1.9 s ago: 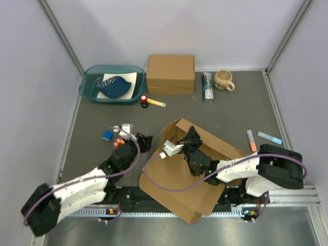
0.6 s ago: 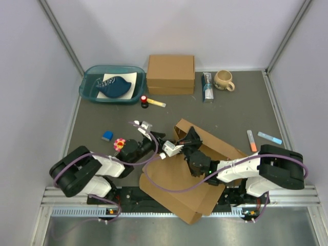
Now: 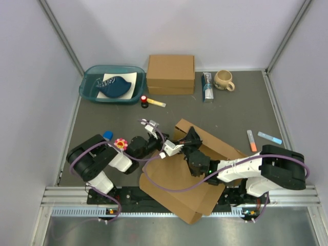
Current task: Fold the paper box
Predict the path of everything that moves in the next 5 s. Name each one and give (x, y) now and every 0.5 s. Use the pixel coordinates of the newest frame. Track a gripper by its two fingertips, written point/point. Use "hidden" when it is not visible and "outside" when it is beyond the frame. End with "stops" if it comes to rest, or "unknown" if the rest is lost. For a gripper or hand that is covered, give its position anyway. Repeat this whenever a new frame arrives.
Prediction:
unfolded brown cardboard box: (190, 170) (190, 170) (187, 170) (187, 170) (187, 167) (187, 162) (188, 162) (191, 159) (194, 157) stops
robot's left gripper: (169, 135)/(180, 141) (176, 133)/(182, 137) (177, 133)/(179, 134) (176, 133)/(177, 134) (175, 129)/(175, 130) (171, 125)/(171, 126) (171, 126)/(171, 126) (169, 127)/(169, 127) (169, 126)/(169, 126) (169, 126)/(169, 126) (165, 123)/(174, 125)
robot's right gripper: (191, 127)/(191, 127) (191, 127)/(191, 127) (191, 128)/(191, 127) (190, 129)/(192, 126) (190, 131)/(199, 121) (188, 136)/(203, 123) (187, 120)/(192, 117) (181, 125)/(183, 125) (182, 125)/(186, 124) (179, 114)/(183, 113) (179, 114)/(182, 113)

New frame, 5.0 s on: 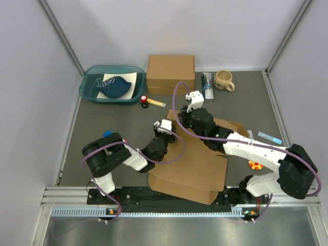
unfolded brown cardboard box: (194, 156) (194, 156) (194, 156) (195, 155) (190, 155) (184, 153) (180, 151) stops
pink flower toy: hidden hidden hidden hidden (224, 145) (218, 142) (212, 139) hidden hidden hidden hidden
robot's left gripper: (165, 123)/(174, 125) (169, 120)/(169, 120) (167, 123)/(171, 124) (169, 124)/(169, 124) (162, 127)/(162, 127) (158, 126)/(158, 126) (147, 129)/(147, 129) (150, 129)/(150, 129) stops
robot's right gripper: (179, 114)/(182, 113) (179, 113)/(182, 113) (179, 114)/(182, 113) (177, 115)/(185, 112) (208, 112)/(224, 110) (220, 129)/(235, 130) (219, 130)/(234, 132) (207, 137)/(217, 138) (205, 144)/(215, 145) (204, 141)/(206, 141) (194, 143)/(203, 142)

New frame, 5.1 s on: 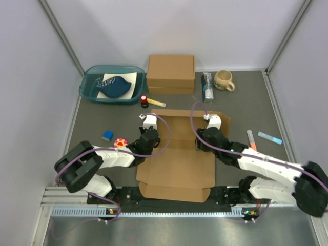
robot's right gripper: (196, 140)/(207, 139) (220, 118)/(226, 119) (210, 117)/(212, 117) (221, 118)/(234, 119) (224, 132)/(227, 132) (218, 137)/(218, 137) (203, 137)/(203, 137) (199, 142)/(205, 142) (201, 140)/(212, 139) (221, 129)/(232, 130) (227, 134)/(236, 138)

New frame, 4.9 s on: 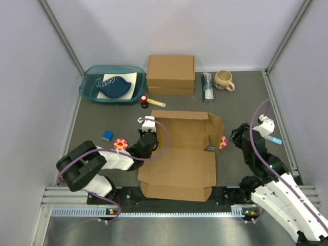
robot's left gripper: (153, 128)/(153, 128) (153, 128)/(153, 128) (153, 128)/(153, 128) (152, 128)/(152, 128) (151, 127)/(151, 127) (152, 126)/(152, 126) (153, 127)/(153, 127) (154, 124)/(154, 124) (159, 122)/(159, 122) (154, 126)/(154, 126) (154, 126)/(154, 126)
robot's right gripper: (234, 131)/(243, 135) (211, 135)/(220, 137) (200, 136)/(211, 135) (199, 124)/(209, 123) (197, 123)/(209, 121) (195, 122)/(209, 119) (196, 120)/(205, 118) (191, 123)/(206, 118) (194, 127)/(210, 121) (198, 125)/(214, 120) (222, 121)/(239, 123)

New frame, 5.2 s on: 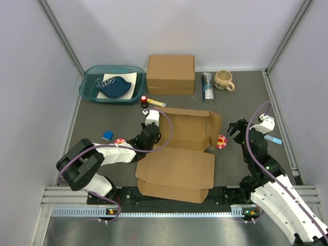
robot's right gripper: (231, 123)/(245, 129) (214, 133)/(225, 136) (205, 130)/(217, 131) (202, 132)/(214, 131) (193, 128)/(205, 126) (202, 120)/(205, 120) (199, 119)/(205, 119) (202, 119)/(203, 119) (203, 128)/(203, 128) (202, 133)/(207, 132) (203, 135)/(207, 134)

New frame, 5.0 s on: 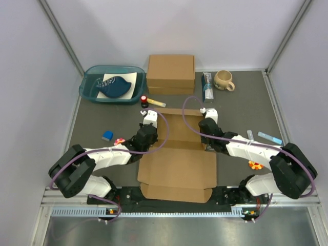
robot's right gripper: (203, 135)/(208, 135) (203, 128)/(210, 127) (206, 125)/(207, 125) (199, 129)/(216, 126) (203, 134)/(220, 131) (204, 129)/(211, 128) (207, 122)/(207, 122) (205, 126)/(210, 125) (203, 126)/(209, 125) (198, 126)/(216, 124) (201, 126)/(219, 123)

